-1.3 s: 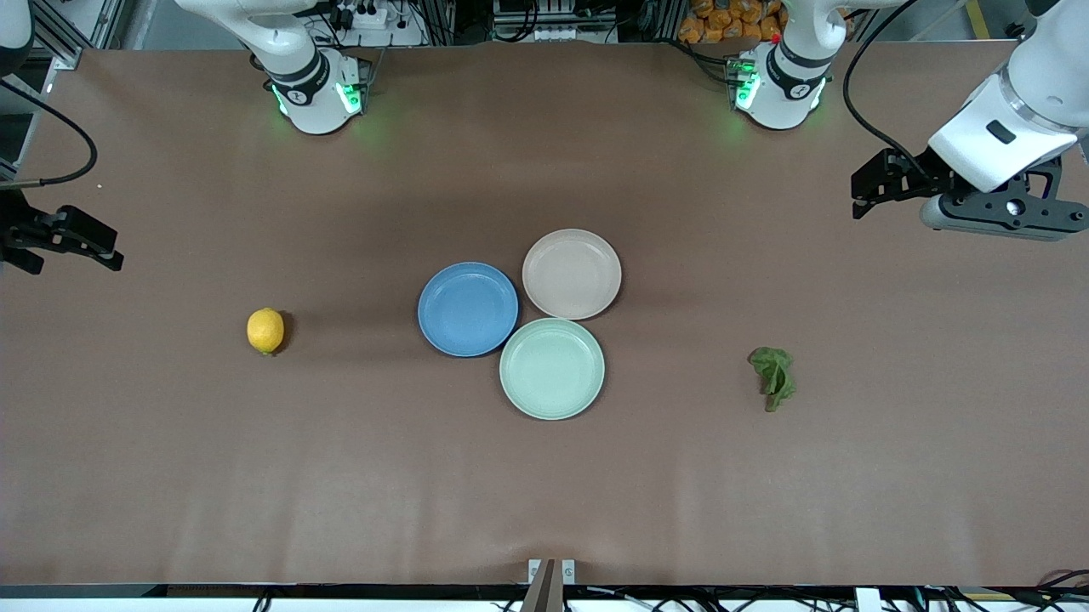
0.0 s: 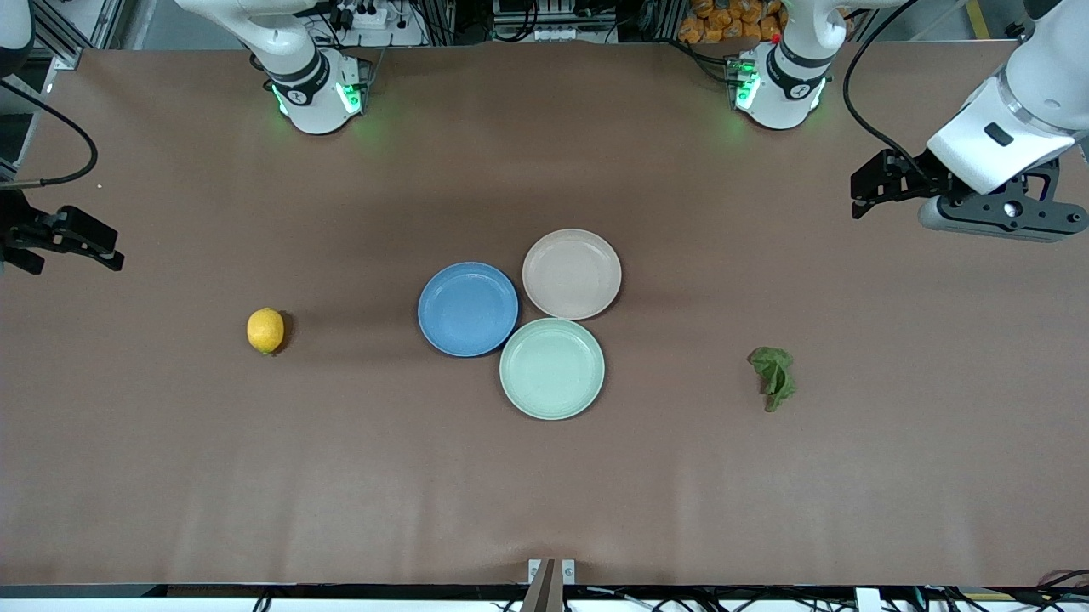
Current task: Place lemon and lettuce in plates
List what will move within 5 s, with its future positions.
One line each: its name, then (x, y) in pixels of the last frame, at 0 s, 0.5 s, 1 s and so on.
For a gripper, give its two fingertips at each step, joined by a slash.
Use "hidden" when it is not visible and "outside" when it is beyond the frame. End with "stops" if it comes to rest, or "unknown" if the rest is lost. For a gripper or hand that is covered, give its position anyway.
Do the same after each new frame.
robot's left gripper: (857, 214)/(929, 224) (851, 216)/(922, 225) (843, 223)/(911, 232) (834, 259)/(899, 267) (832, 298)/(893, 304) (820, 330)/(878, 336) (808, 344)/(865, 350) (798, 357)/(853, 363) (782, 372)/(834, 377) (756, 366)/(806, 370) (753, 370)/(802, 372)
robot's right gripper: (45, 267)/(118, 264) (45, 267)/(118, 264) (45, 267)/(118, 264) (45, 267)/(118, 264) (46, 266)/(118, 263) (46, 265)/(117, 262) (60, 276)/(128, 275) (92, 295)/(154, 293) (146, 316)/(200, 316) (194, 317)/(243, 315) (217, 323)/(262, 321)

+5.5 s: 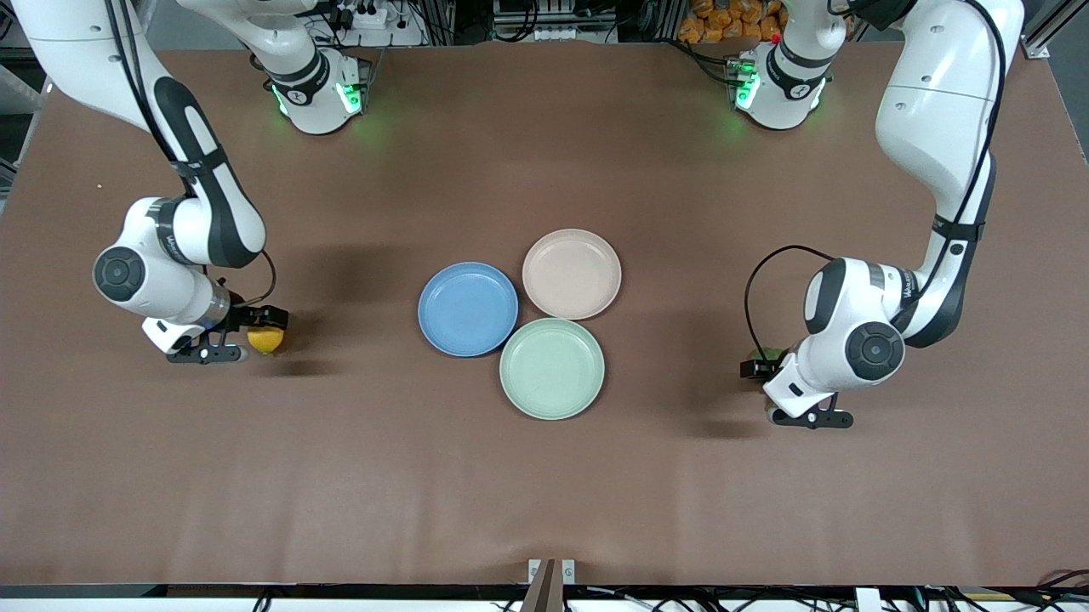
yellow lemon: (265, 330) (265, 330) (265, 330) (266, 330) (266, 332) (261, 338) (260, 343) (296, 343) (338, 340) (381, 332) (423, 321)
green lettuce leaf: (773, 376) (773, 376) (773, 376) (773, 376) (772, 376) (771, 376) (771, 376) (771, 377) (765, 377) (750, 357) (717, 320)
robot's left gripper: (751, 375)/(797, 376) (753, 374)/(799, 376) (750, 373)/(796, 375) (750, 372)/(795, 374) (758, 374)/(780, 375) (766, 375)/(768, 375) (768, 377)/(770, 377) (767, 380)/(769, 380) (760, 380)/(762, 379) (744, 360)/(746, 360) (708, 313)/(710, 313)
robot's right gripper: (238, 327)/(282, 325) (243, 329)/(286, 327) (249, 332)/(291, 330) (253, 334)/(293, 331) (260, 335)/(288, 332) (257, 341)/(283, 336) (253, 346)/(280, 342) (293, 346)/(320, 344) (335, 343)/(361, 343) (377, 332)/(403, 334) (414, 324)/(441, 324)

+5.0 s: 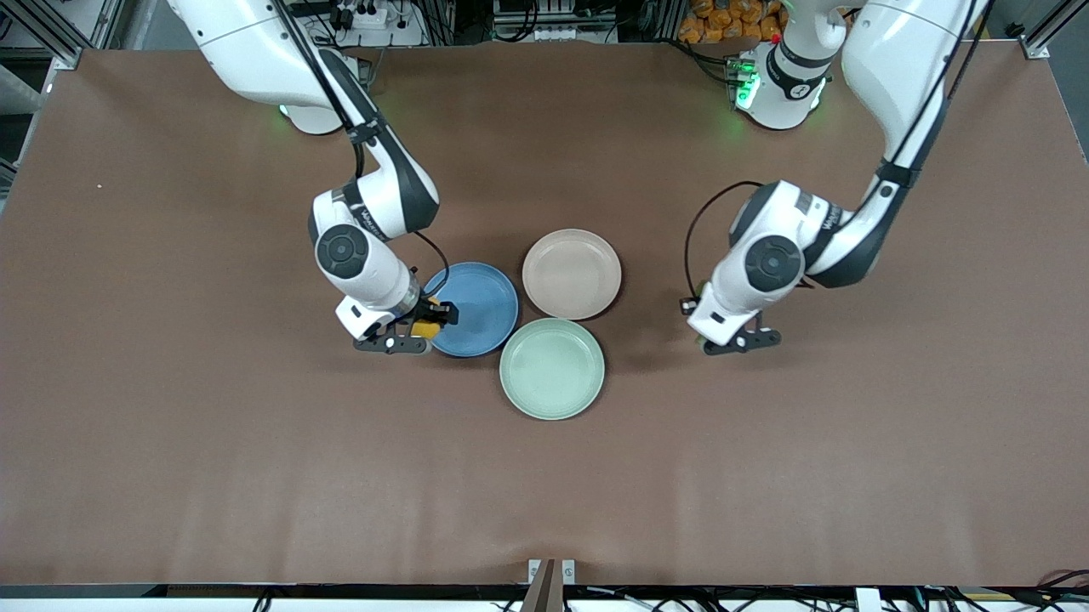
yellow lemon: (427, 320) (452, 311) (461, 310) stops
green lettuce leaf: (713, 316) hidden hidden hidden (587, 260) stops
robot's left gripper: (704, 310)/(706, 310) (659, 287)/(661, 287) (623, 267)/(624, 266) (594, 256)/(596, 256) (577, 254)/(600, 248) (578, 267)/(620, 254) (605, 299)/(651, 292) (655, 326)/(705, 327) (719, 349)/(772, 350) (745, 356)/(800, 355) (784, 326)/(840, 331)
robot's right gripper: (416, 323)/(443, 323) (441, 309)/(467, 310) (451, 309)/(476, 309) (452, 309)/(481, 310) (443, 313)/(485, 314) (410, 329)/(456, 333) (340, 341)/(387, 340) (278, 344)/(327, 342) (232, 324)/(282, 322) (190, 295)/(243, 294) (146, 267)/(205, 265)

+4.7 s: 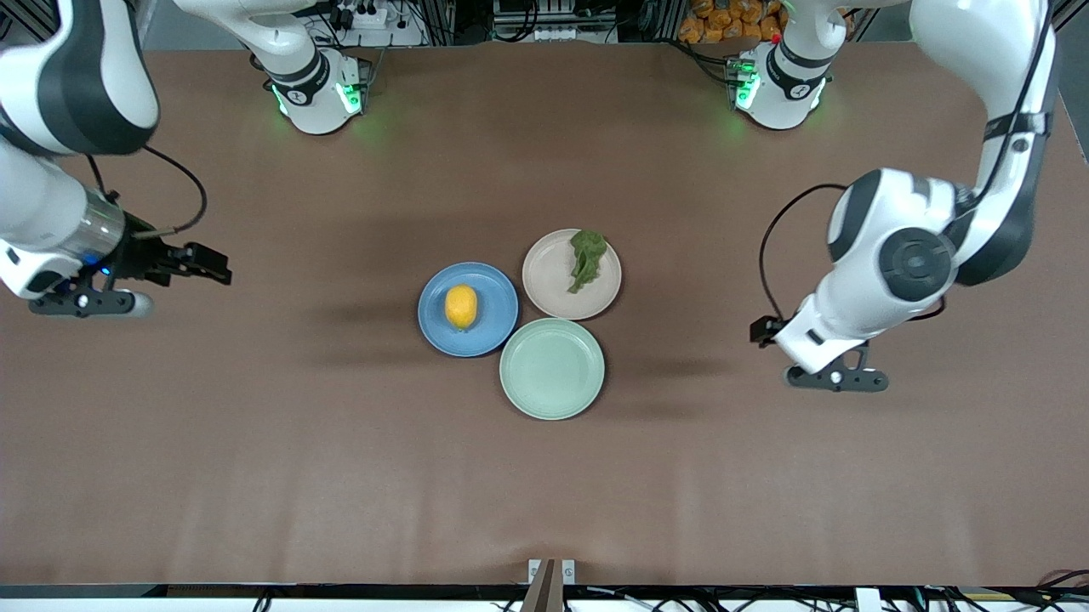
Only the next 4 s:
robot's left gripper: (763, 344)/(819, 347) (800, 316)/(858, 319) (844, 293)/(906, 294) (858, 258)/(924, 259) (869, 238)/(937, 240) stops
robot's right gripper: (171, 280)/(227, 278) (121, 257)/(182, 256) (83, 252)/(148, 250) (50, 251)/(119, 249) (42, 232)/(114, 231) (44, 232)/(115, 231) (34, 241)/(106, 242) (27, 254)/(99, 255) (27, 256)/(100, 257)

